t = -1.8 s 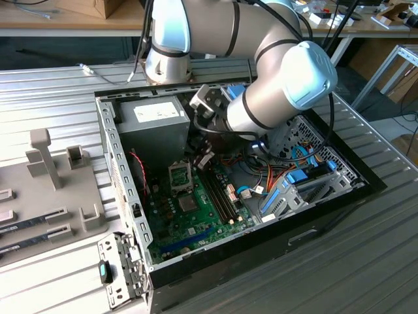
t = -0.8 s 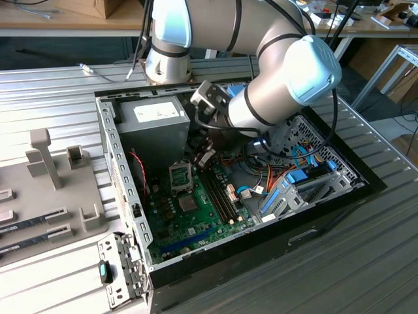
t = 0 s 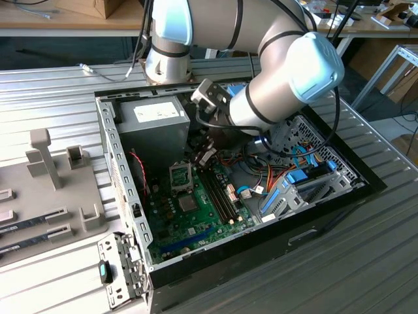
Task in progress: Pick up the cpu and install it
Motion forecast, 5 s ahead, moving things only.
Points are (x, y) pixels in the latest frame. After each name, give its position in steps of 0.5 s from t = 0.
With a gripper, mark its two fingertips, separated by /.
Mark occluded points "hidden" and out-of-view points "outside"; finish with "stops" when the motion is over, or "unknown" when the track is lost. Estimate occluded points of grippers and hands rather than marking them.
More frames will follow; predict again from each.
metal CPU socket cover: (181, 177) (181, 178) (181, 178) (182, 179) (182, 180) (183, 182) (183, 183) (183, 184) (184, 186) (185, 191) (185, 195)
gripper: (191, 158)/(190, 159) (190, 158)/(190, 158) (191, 159)/(191, 159) (193, 163)/(193, 163) (194, 166)/(194, 167) (196, 169)/(196, 170) (197, 169)/(196, 169) (197, 170)/(197, 170) (198, 172)/(198, 172) (200, 176)/(200, 177) (207, 175)/(207, 175)

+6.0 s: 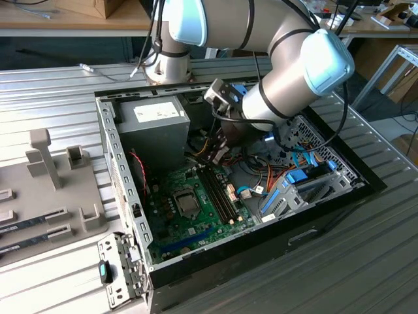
gripper: (199, 159)/(199, 159) (193, 158)/(193, 158) (190, 159)/(190, 159) (190, 160)/(190, 161) (191, 163)/(191, 163) (193, 166)/(193, 166) (195, 170)/(195, 170) (197, 174)/(197, 174) (198, 173)/(198, 174) (199, 170)/(199, 170) (193, 172)/(193, 172)

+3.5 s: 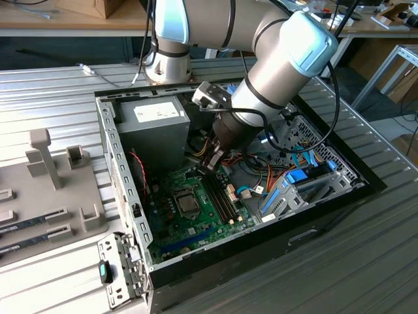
gripper: (197, 174)/(197, 174) (198, 173)/(198, 174) (199, 170)/(199, 170) (193, 172)/(193, 172) (193, 174)/(193, 174) (194, 176)/(194, 176) (198, 175)/(198, 175) (199, 179)/(199, 179) (202, 184)/(202, 185) (203, 187)/(203, 187) (203, 191)/(203, 191)

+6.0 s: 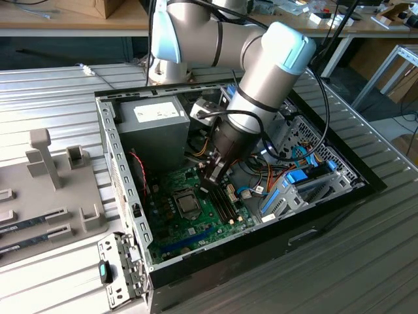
gripper: (203, 197)/(203, 197) (203, 199)/(203, 200) (204, 203)/(204, 203) (205, 205)/(204, 205) (205, 206)/(205, 206) (204, 206)/(204, 206) (205, 207)/(205, 207) (207, 207)/(206, 207) (209, 206)/(208, 206) (211, 205)/(211, 206) (212, 205)/(212, 205)

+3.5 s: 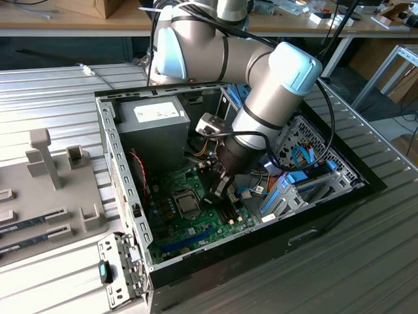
gripper: (207, 207)/(206, 207) (209, 206)/(208, 206) (211, 205)/(211, 206) (212, 205)/(212, 205) (210, 204)/(210, 204) (209, 202)/(209, 202) (209, 202)/(209, 202) (210, 200)/(210, 200) (210, 199)/(210, 199) (210, 198)/(210, 198) (212, 193)/(212, 193)

